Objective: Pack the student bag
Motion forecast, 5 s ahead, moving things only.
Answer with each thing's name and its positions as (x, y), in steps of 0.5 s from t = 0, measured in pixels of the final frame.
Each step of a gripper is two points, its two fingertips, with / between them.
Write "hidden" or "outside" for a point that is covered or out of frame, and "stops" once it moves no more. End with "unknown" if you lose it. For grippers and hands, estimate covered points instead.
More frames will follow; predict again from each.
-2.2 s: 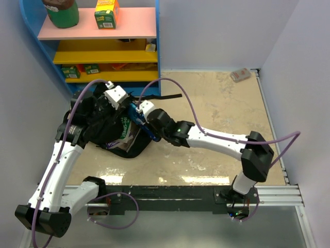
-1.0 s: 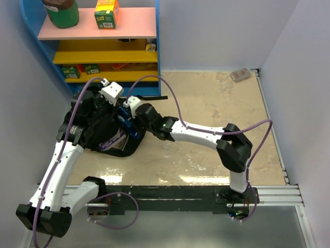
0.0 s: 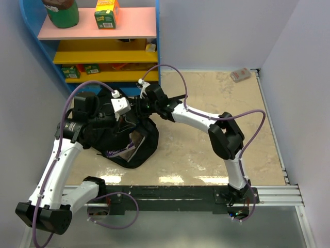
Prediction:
black backpack: (116, 129) (119, 130) (119, 130) (119, 130) (119, 131) (119, 134) stops
robot's left gripper: (136, 124)/(136, 124) (134, 120)/(136, 125) (130, 117)/(132, 121) (129, 124)/(132, 127) (135, 141)/(136, 143) (127, 115)/(129, 118) (127, 102)/(130, 106) (124, 100)/(127, 103) (124, 103)/(127, 107) (125, 105)/(128, 109) (131, 104)/(137, 116)
robot's right gripper: (130, 115)/(132, 115) (145, 105)/(160, 104) (153, 122)/(161, 120) (150, 122)/(160, 119) (147, 121)/(155, 119) (148, 134)/(150, 133) (144, 112)/(157, 104) (138, 117)/(145, 109) (135, 112)/(140, 107) (137, 110)/(137, 110) (142, 113)/(142, 113)

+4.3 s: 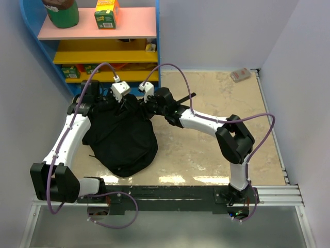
black backpack: (119, 134) (120, 135) (121, 135) (122, 135) (124, 133) (122, 127) (123, 128) (121, 134) (118, 136) stops
robot's left gripper: (125, 105)/(128, 109) (127, 105)/(133, 115) (138, 103)/(142, 117) (145, 112)/(145, 114) (146, 108)/(146, 108) (129, 97)/(129, 97) (144, 98)/(147, 107) (142, 100)/(148, 113) (137, 115)/(141, 127) (132, 123)/(136, 135) (130, 125)/(134, 135)
robot's right gripper: (136, 113)/(139, 110) (140, 113)/(140, 113) (142, 113)/(142, 113) (149, 114)/(149, 114) (158, 115)/(158, 115) (165, 115)/(165, 115) (154, 118)/(158, 116) (139, 140)/(140, 140) (150, 146)/(160, 141) (147, 158)/(157, 152) (149, 152)/(149, 152)

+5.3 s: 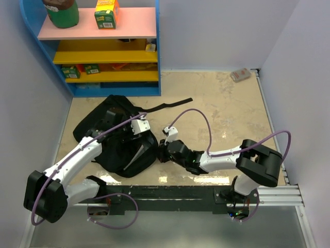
robot's left gripper: (128, 123)/(131, 133) (130, 123)/(133, 134) (129, 124)/(133, 135) (127, 117)/(133, 127) (127, 118)/(133, 128) (137, 116)/(142, 126) (145, 109)/(149, 122) (145, 111)/(147, 121) (145, 112)/(147, 118) (143, 110)/(145, 117) (141, 109)/(143, 116)
robot's right gripper: (154, 151)/(154, 151) (155, 142)/(166, 137) (148, 129)/(153, 126) (147, 131)/(152, 129) (150, 128)/(150, 128) (151, 126)/(152, 126) (152, 128)/(153, 127) (154, 128)/(155, 128) (156, 123)/(162, 118) (151, 127)/(155, 118) (152, 125)/(155, 115)

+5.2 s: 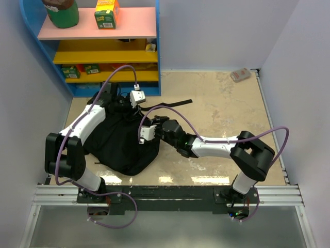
robot's right gripper: (153, 126)/(154, 116) (146, 126)/(146, 116) (143, 126)/(142, 123) (143, 122)/(143, 122) (148, 118)/(148, 118) (149, 123)/(155, 107) (145, 124)/(147, 109) (143, 127)/(143, 114) (144, 123)/(144, 121) (146, 123)/(147, 122) (149, 122)/(149, 122)

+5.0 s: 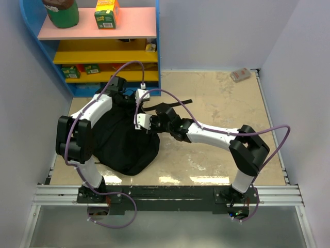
robot's left gripper: (144, 111)/(144, 111) (144, 110)/(144, 110) (140, 105)/(140, 105) (132, 108)/(132, 108) (122, 96)/(129, 108) (145, 105)/(149, 115) (149, 98)/(153, 111) (148, 103)/(148, 116) (149, 106)/(148, 120) (151, 115)/(151, 118) (154, 115)/(154, 115)
robot's right gripper: (148, 123)/(148, 123) (154, 120)/(154, 120) (157, 119)/(157, 119) (163, 118)/(163, 118) (153, 109)/(153, 109) (147, 128)/(147, 128) (150, 124)/(150, 124) stops

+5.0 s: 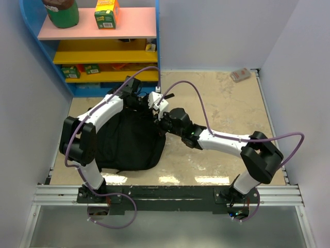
black backpack: (124, 136) (124, 136) (124, 135) (124, 132) (125, 131) (125, 131) (127, 132) (131, 138) (131, 138) (128, 138) (127, 138)
robot's left gripper: (154, 115)/(154, 115) (155, 117)/(155, 117) (155, 115)/(155, 115) (151, 108)/(151, 108) (152, 102)/(152, 102) stops
robot's right gripper: (150, 125)/(150, 125) (151, 133)/(151, 133) (147, 130)/(147, 130) (139, 126)/(142, 124) (156, 132)/(171, 126) (159, 147)/(167, 144) (170, 148)/(170, 148) (166, 145)/(181, 140) (157, 152)/(170, 148) (141, 151)/(154, 144) (151, 143)/(166, 136)

